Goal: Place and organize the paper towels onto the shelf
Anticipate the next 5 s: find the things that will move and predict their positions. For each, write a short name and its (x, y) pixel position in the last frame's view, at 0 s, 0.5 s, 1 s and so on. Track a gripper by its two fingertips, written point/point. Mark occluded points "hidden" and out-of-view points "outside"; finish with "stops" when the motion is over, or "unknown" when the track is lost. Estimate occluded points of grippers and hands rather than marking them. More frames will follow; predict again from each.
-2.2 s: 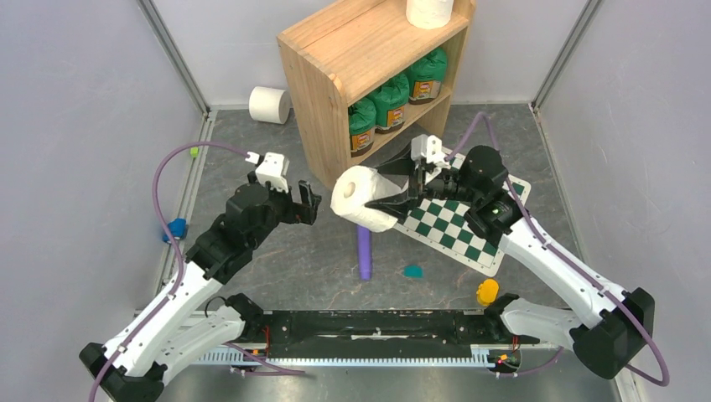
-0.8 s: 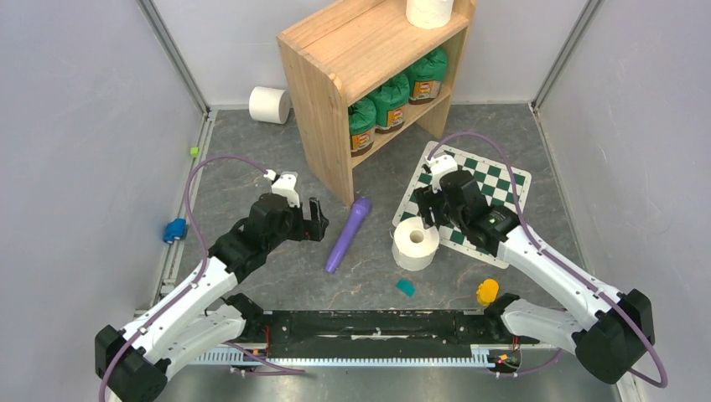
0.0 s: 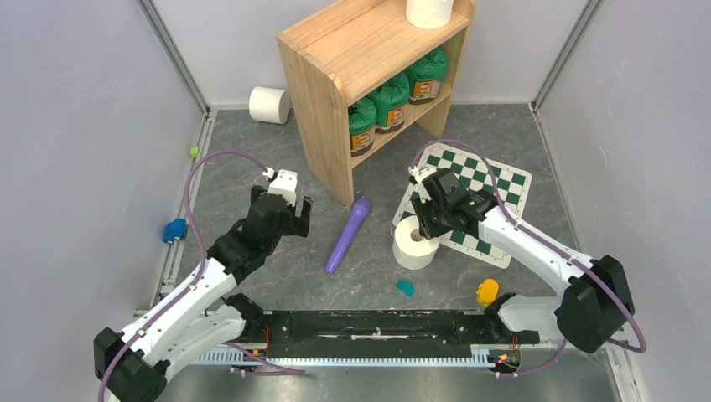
white paper towel roll: (416, 243) (411, 185) (420, 120) (421, 76) (409, 46) (403, 33) (402, 31) (408, 34) (405, 34) (400, 28) (395, 23)
robot's right gripper: (423, 231)/(432, 227) (420, 174)/(427, 171) (449, 120)/(459, 117) (447, 68)/(458, 65) (432, 38)/(444, 35) (425, 28)/(436, 24) (426, 26)/(437, 23) (433, 28)/(444, 25) (426, 32)/(440, 28) (419, 24)/(442, 18) (405, 6)/outside

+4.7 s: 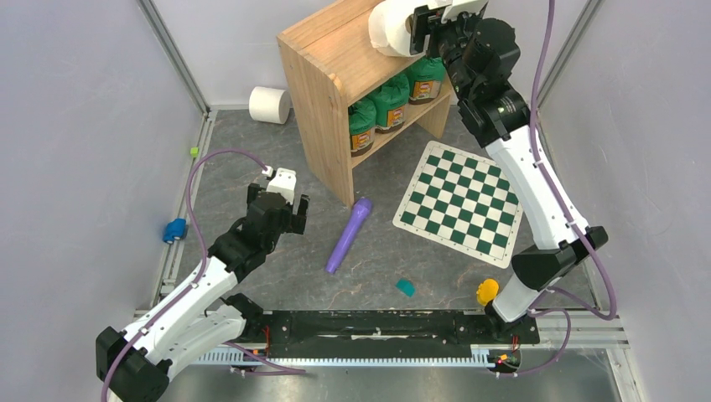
robot's left gripper: (266, 203)/(299, 210) (267, 203)/(299, 210) (267, 204)/(300, 211) (269, 203)/(302, 211) (268, 194)/(301, 194) (245, 156)/(274, 145) (240, 125)/(263, 113) (243, 103)/(262, 93) (257, 105)/(267, 95) (266, 115)/(272, 107) (265, 112)/(271, 103)
robot's right gripper: (413, 15)/(449, 5) outside (411, 13)/outside (416, 81)/(457, 64) (434, 151)/(471, 139) (445, 183)/(482, 170) (445, 192)/(481, 181) stops

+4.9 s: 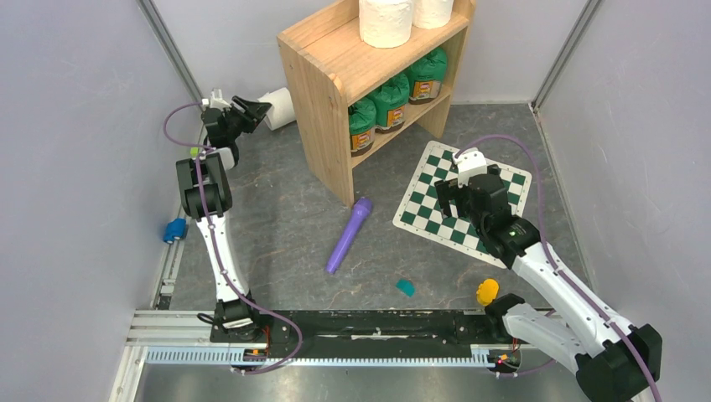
white paper towel roll: (279, 108) (280, 106) (280, 105) (279, 105) (281, 115) (279, 139) (282, 162) (307, 190) (331, 200) (341, 196) (350, 193)
robot's left gripper: (265, 112)/(271, 104) (267, 105)/(272, 96) (271, 113)/(276, 101) (274, 108)/(276, 101) (275, 117)/(276, 111) (273, 146)/(275, 139) (272, 168)/(275, 163) (297, 203)/(300, 201) (319, 204)/(320, 205) (329, 201)/(326, 204) (334, 198)/(329, 202)
robot's right gripper: (445, 196)/(479, 185) (445, 196)/(479, 186) (445, 196)/(479, 186) (444, 196)/(479, 186) (442, 196)/(476, 185) (430, 199)/(462, 185) (408, 211)/(434, 192) (385, 223)/(403, 200) (360, 225)/(371, 197) (363, 222)/(372, 186) (368, 224)/(373, 187)

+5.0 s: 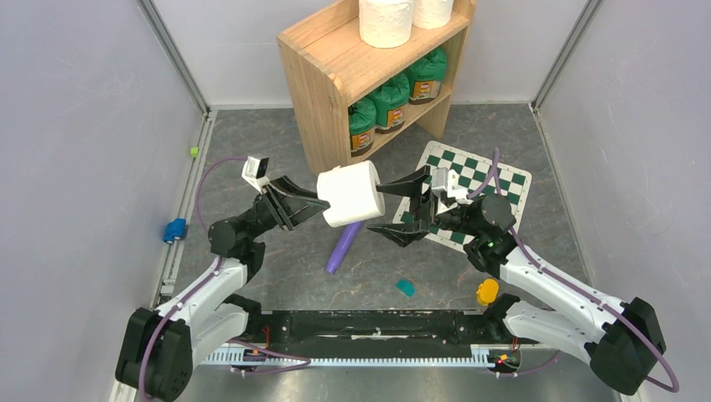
white paper towel roll: (351, 193) (354, 194) (365, 181) (398, 112) (395, 63) (381, 48) (374, 44) (360, 39) (359, 39) (347, 35) (345, 34)
robot's left gripper: (334, 198)/(330, 202) (338, 199)/(333, 203) (338, 195)/(340, 204) (284, 198)/(312, 205) (282, 221)/(310, 226) (281, 218)/(310, 225) (281, 216)/(310, 224) (281, 216)/(310, 223) (281, 215)/(310, 223) (281, 215)/(310, 222) (276, 212)/(305, 219)
robot's right gripper: (368, 224)/(373, 188) (369, 216)/(370, 197) (373, 202)/(377, 184) (395, 135)/(406, 118) (386, 85)/(400, 68) (370, 73)/(385, 53) (356, 55)/(381, 22) (352, 63)/(387, 19) (394, 61)/(436, 32) (364, 49)/(401, 22) (397, 76)/(438, 52)

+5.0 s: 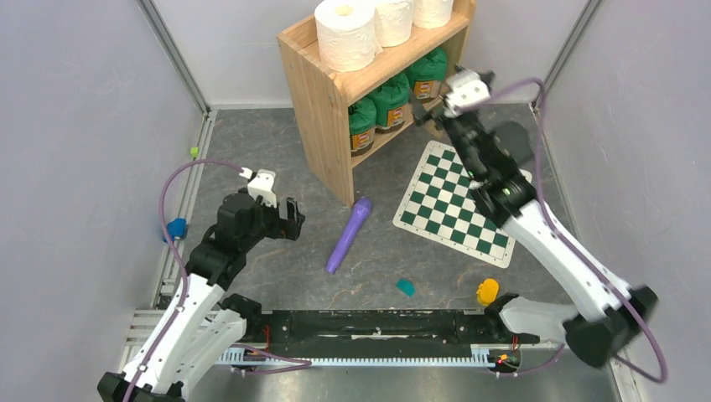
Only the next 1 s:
robot's left gripper: (272, 210)/(303, 216) (218, 195)/(256, 190) (196, 206)/(232, 193)
robot's right gripper: (410, 86)/(453, 63) (496, 164)/(542, 167) (525, 196)/(569, 208)

